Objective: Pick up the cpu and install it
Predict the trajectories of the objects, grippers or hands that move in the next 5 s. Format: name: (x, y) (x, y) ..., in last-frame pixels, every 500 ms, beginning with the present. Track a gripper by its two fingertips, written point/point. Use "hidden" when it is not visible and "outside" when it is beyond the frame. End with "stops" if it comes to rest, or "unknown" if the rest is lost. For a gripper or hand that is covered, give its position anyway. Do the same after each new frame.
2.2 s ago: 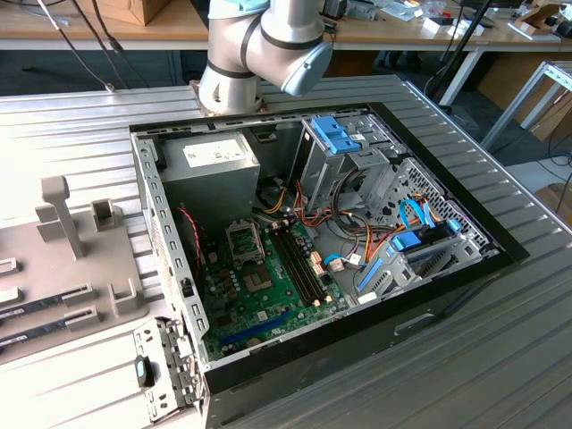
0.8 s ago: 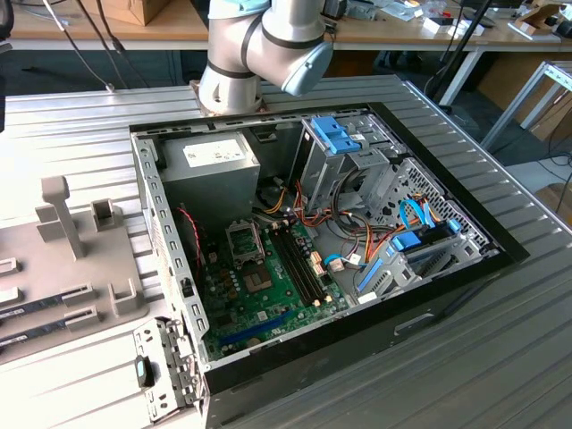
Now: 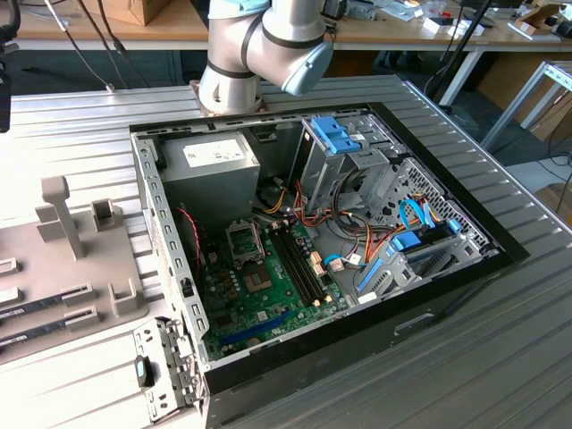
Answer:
gripper: outside outside outside (0, 163)/outside (4, 162)/outside (9, 162)/outside (13, 161)/outside (18, 161)/outside (21, 160)/outside (26, 160)/outside (30, 160)/outside

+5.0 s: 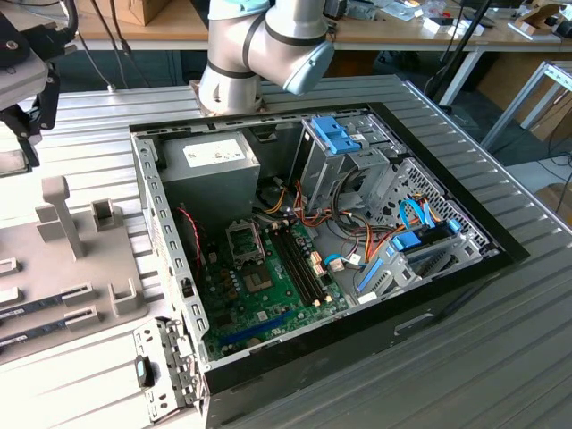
square silver CPU chip: (8, 164) (17, 163) (26, 162) (32, 161) (36, 161) (39, 160) (41, 160) (42, 160) (44, 160) stops
gripper: (30, 160)/outside (37, 159)/outside (48, 158)/(4, 166) (54, 157)/(11, 165) (57, 157)/(14, 165) (60, 157)/(17, 165) (61, 156)/(18, 165) (63, 156)/(20, 164) (64, 156)/(21, 164) stops

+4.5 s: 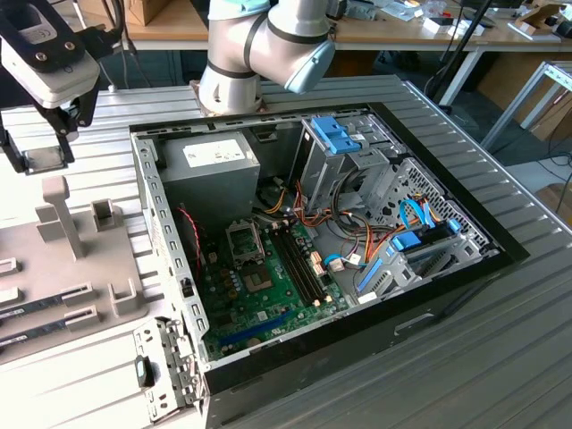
square silver CPU chip: (45, 159) (47, 159) (53, 159) (60, 158) (62, 158) (63, 158) (65, 157) (67, 157) (69, 157) (72, 156) (75, 156)
gripper: (65, 156)/(22, 164) (68, 156)/(25, 164) (76, 155)/(35, 163) (80, 154)/(39, 162) (82, 154)/(41, 162) (83, 154)/(42, 162) (84, 154)/(44, 162) (86, 154)/(45, 161) (88, 153)/(47, 161) (90, 153)/(50, 161) (93, 153)/(53, 160)

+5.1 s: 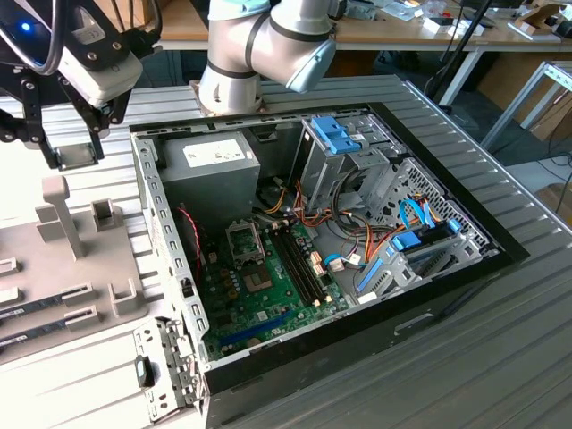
square silver CPU chip: (76, 156) (80, 156) (83, 156) (86, 155) (90, 155) (94, 154) (98, 153) (101, 153) (105, 153) (108, 152) (111, 152)
gripper: (94, 153)/(54, 160) (98, 152)/(58, 160) (101, 152)/(62, 159) (104, 152)/(65, 159) (108, 151)/(69, 159) (112, 151)/(73, 158) (116, 150)/(78, 158) (120, 150)/(82, 157) (124, 150)/(86, 157) (126, 149)/(89, 156) (130, 149)/(92, 156)

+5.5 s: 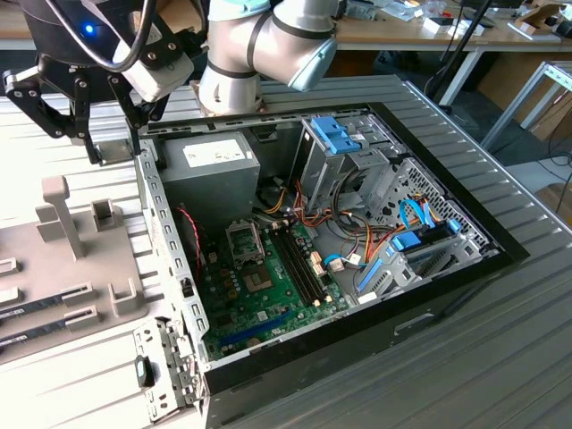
square silver CPU chip: (114, 151) (117, 151) (120, 151) (124, 150) (128, 150) (131, 150) (135, 149) (139, 148) (144, 148) (148, 147) (152, 147)
gripper: (132, 149)/(95, 156) (135, 148)/(98, 155) (138, 148)/(102, 155) (141, 148)/(105, 155) (144, 147)/(108, 154) (148, 147)/(112, 154) (152, 147)/(116, 154) (155, 146)/(120, 153) (161, 146)/(126, 153) (166, 145)/(131, 152) (169, 145)/(135, 152)

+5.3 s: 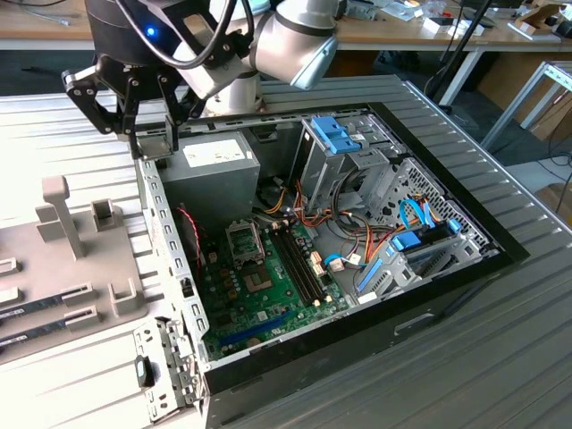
square silver CPU chip: (155, 147) (159, 146) (164, 146) (168, 146) (173, 145) (178, 145) (182, 145) (187, 144) (191, 144) (195, 143) (198, 143)
gripper: (170, 145)/(137, 152) (174, 145)/(141, 151) (178, 144)/(145, 151) (182, 144)/(149, 150) (186, 144)/(153, 150) (190, 143)/(158, 150) (197, 143)/(165, 149) (201, 142)/(170, 149) (205, 142)/(174, 148) (209, 142)/(179, 148) (214, 141)/(183, 147)

